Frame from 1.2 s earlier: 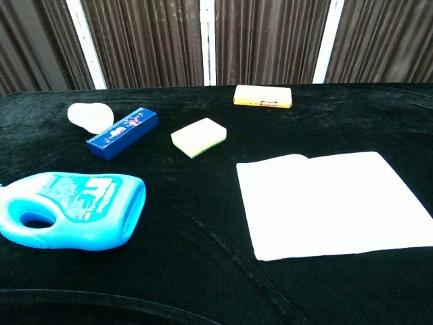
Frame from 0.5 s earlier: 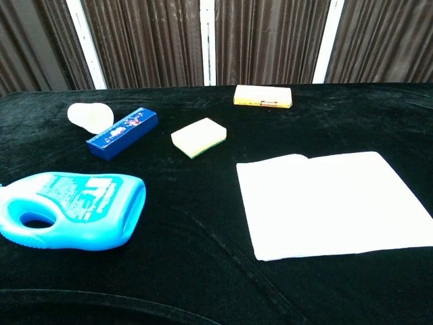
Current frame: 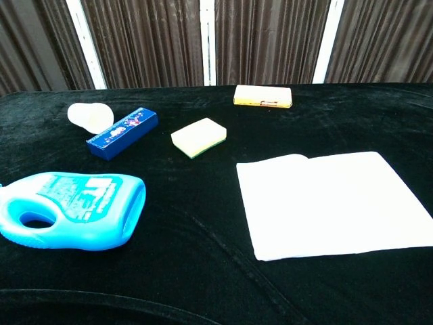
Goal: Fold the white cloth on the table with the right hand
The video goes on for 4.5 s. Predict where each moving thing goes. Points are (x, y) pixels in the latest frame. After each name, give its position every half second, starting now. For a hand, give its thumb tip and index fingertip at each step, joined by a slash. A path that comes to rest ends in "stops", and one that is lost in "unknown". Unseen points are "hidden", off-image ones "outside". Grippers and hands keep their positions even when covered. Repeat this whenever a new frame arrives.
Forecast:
white cloth: (329, 204) (329, 204) (329, 204) (329, 204) (329, 204) (330, 201) (332, 190) (340, 174) (356, 168) (375, 165)
right robot hand: outside (389, 240)/(343, 144) (344, 256)/(311, 163) (326, 261)/(299, 175) (314, 264)/(291, 181) (307, 260)/(289, 179) (305, 236)/(294, 164) (311, 199)/(302, 147) (339, 178)/(332, 123) (401, 172)/(396, 111)

